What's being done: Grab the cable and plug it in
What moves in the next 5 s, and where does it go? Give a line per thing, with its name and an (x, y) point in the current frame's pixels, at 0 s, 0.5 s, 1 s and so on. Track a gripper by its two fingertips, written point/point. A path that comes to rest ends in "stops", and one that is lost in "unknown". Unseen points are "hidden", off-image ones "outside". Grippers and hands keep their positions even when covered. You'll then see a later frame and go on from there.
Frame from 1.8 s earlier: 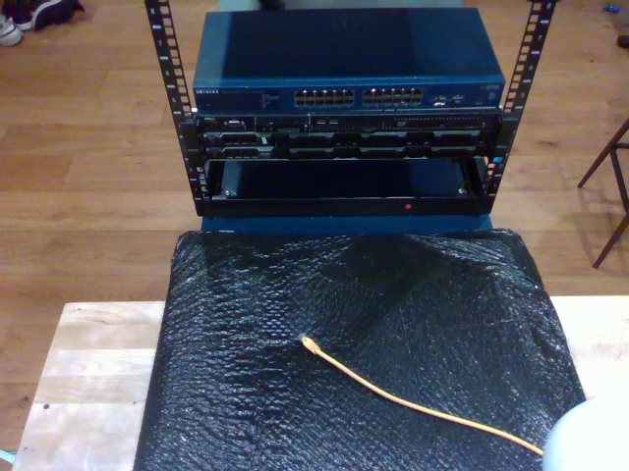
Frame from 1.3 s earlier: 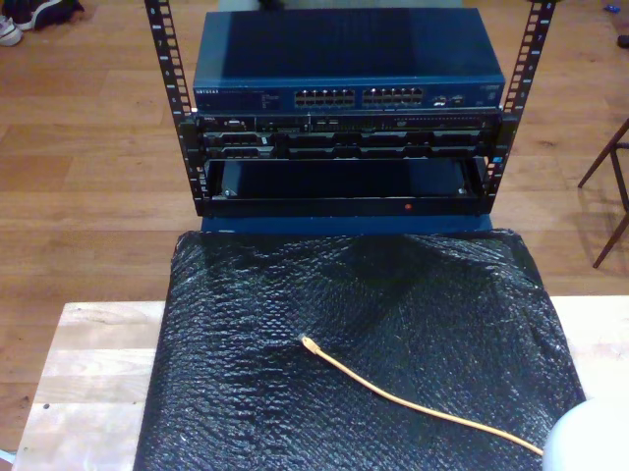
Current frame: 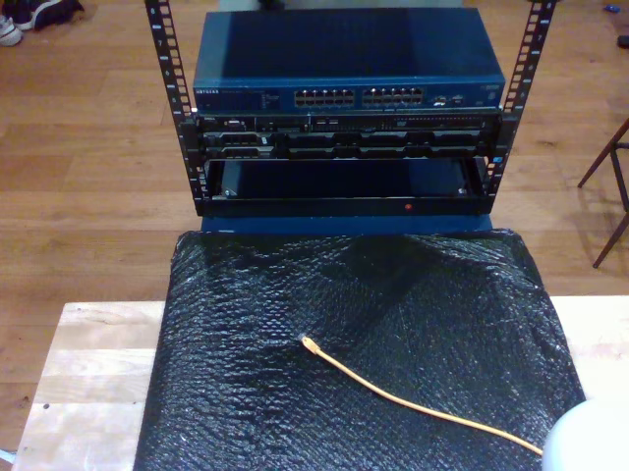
robot's left gripper: outside outside outside outside outside outside (31, 442)/outside (47, 429)/outside (50, 432)/outside (57, 430)/outside (65, 446)/outside
robot's right gripper: outside outside outside outside outside outside outside outside outside (506, 327)/(520, 280) (433, 330)/(453, 278)

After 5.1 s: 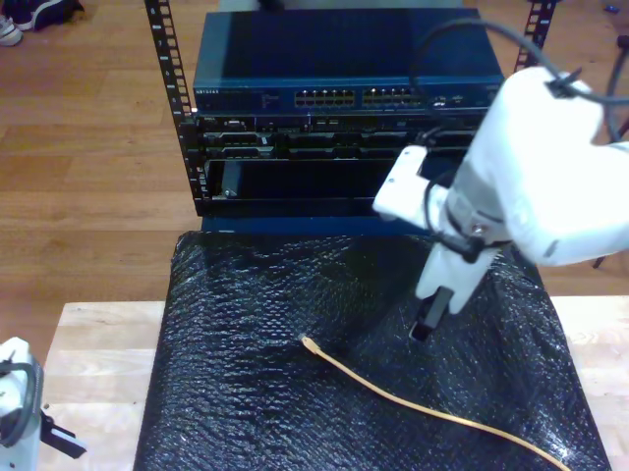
yellow ethernet cable: (432, 412) (432, 412) (432, 412) (432, 412) (432, 412) (433, 412) (434, 409) (437, 399) (442, 385) (448, 371) (478, 362)
robot's left gripper: (70, 453)/outside (82, 458)/outside (81, 454)/outside (82, 455)/outside (82, 455)/outside (83, 457)/outside (84, 458)/outside (84, 458)/outside (87, 454)/outside (129, 401)/(118, 462) (223, 355)/(211, 414)
robot's right gripper: (427, 332)/(450, 280) (346, 362)/(377, 317) (320, 365)/(350, 328) (310, 371)/(337, 338) (316, 365)/(334, 342) (315, 353)/(328, 336) (320, 350)/(329, 338) (328, 342)/(332, 335) (335, 334)/(337, 327) (335, 313)/(336, 305) (373, 291)/(374, 284)

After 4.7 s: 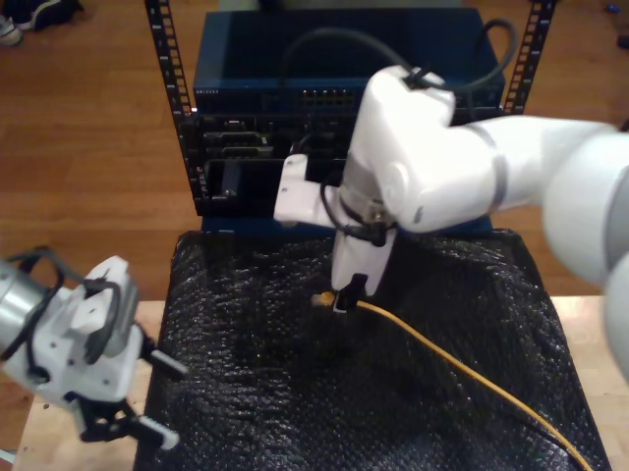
yellow ethernet cable: (460, 365) (479, 363) (483, 366) (483, 365) (472, 362) (468, 362) (464, 363) stops
robot's left gripper: (172, 380)/(160, 440) (248, 337)/(236, 395) (330, 301)/(318, 358) (338, 268)/(327, 325) (343, 248)/(333, 305) (347, 256)/(339, 302) (347, 266)/(342, 299) (343, 258)/(340, 286) (344, 262)/(341, 284) (345, 268)/(344, 286) (343, 268)/(343, 275)
robot's right gripper: (348, 304)/(349, 296) (391, 291)/(391, 284) (402, 299)/(401, 291) (401, 294)/(401, 286) (390, 285)/(390, 277) (385, 285)/(385, 277) (382, 285)/(382, 278) stops

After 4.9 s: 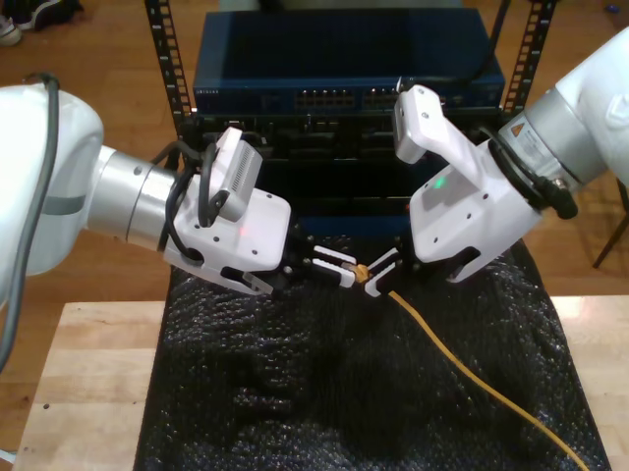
yellow ethernet cable: (460, 366) (459, 365) (456, 364) (455, 360) (451, 358) (442, 359) (439, 359) (436, 359) (433, 359) (431, 360) (429, 362)
robot's left gripper: (346, 271)/(346, 278) (342, 268)/(342, 274) (338, 268)/(338, 274) (332, 272)/(331, 277) (336, 267)/(334, 272) (316, 266)/(313, 270) (313, 265)/(309, 267) (304, 256)/(299, 258) (303, 259)/(298, 260) stops
robot's right gripper: (379, 289)/(379, 281) (375, 293)/(374, 273) (386, 301)/(375, 240) (394, 286)/(379, 217) (414, 274)/(397, 188) (408, 275)/(392, 183) (373, 287)/(355, 192) (371, 290)/(353, 199) (343, 310)/(321, 219) (345, 293)/(330, 218) (333, 291)/(321, 231)

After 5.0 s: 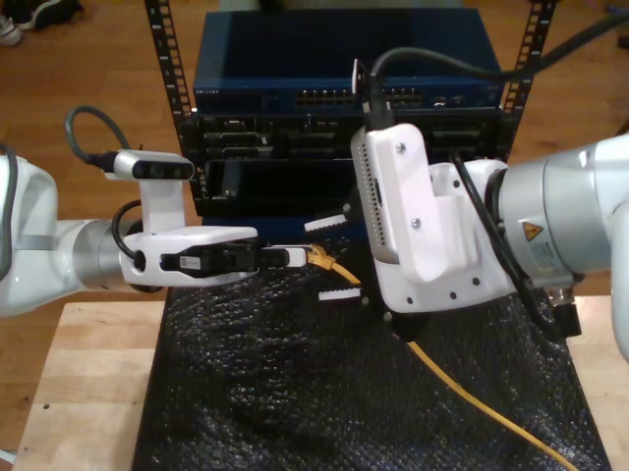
yellow ethernet cable: (429, 362) (428, 362) (427, 362) (434, 355) (442, 348) (447, 343) stops
robot's right gripper: (333, 291)/(321, 231) (332, 290)/(321, 236) (332, 289)/(321, 235) (334, 278)/(326, 232) (333, 272)/(327, 234) (331, 268)/(326, 239) (330, 267)/(326, 238) (329, 266)/(325, 239) (329, 263)/(325, 238) (326, 263)/(322, 242) (323, 264)/(320, 246)

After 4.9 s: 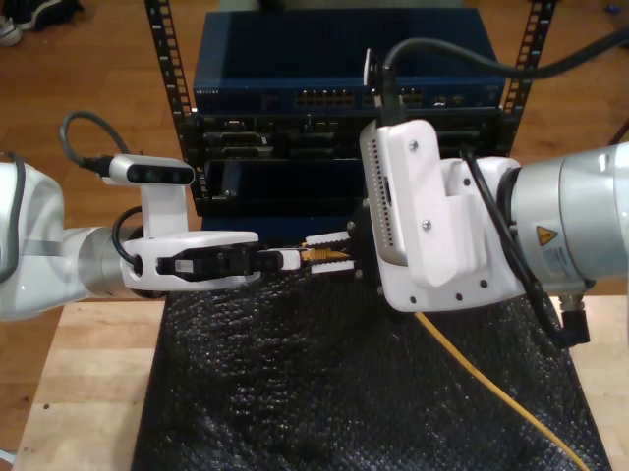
yellow ethernet cable: (444, 342) (444, 342) (444, 342) (444, 341) (448, 339) (453, 337) (455, 337) (461, 315) (478, 290) (522, 277) (558, 275)
robot's left gripper: (298, 267)/(292, 268) (298, 267)/(292, 268) (298, 267)/(292, 268) (297, 267)/(291, 268) (300, 268)/(294, 269) (299, 268)/(293, 268) (307, 265)/(271, 269) (311, 263)/(262, 269) (312, 263)/(268, 270) (283, 261)/(247, 272) (197, 260)/(163, 287)
robot's right gripper: (324, 264)/(321, 246) (323, 263)/(320, 248) (322, 264)/(319, 249) (322, 264)/(319, 249) (323, 266)/(320, 246) (322, 263)/(320, 249) (322, 263)/(320, 251) (321, 234)/(320, 221) (339, 166)/(339, 152) (396, 128)/(398, 115) (485, 115)/(488, 104)

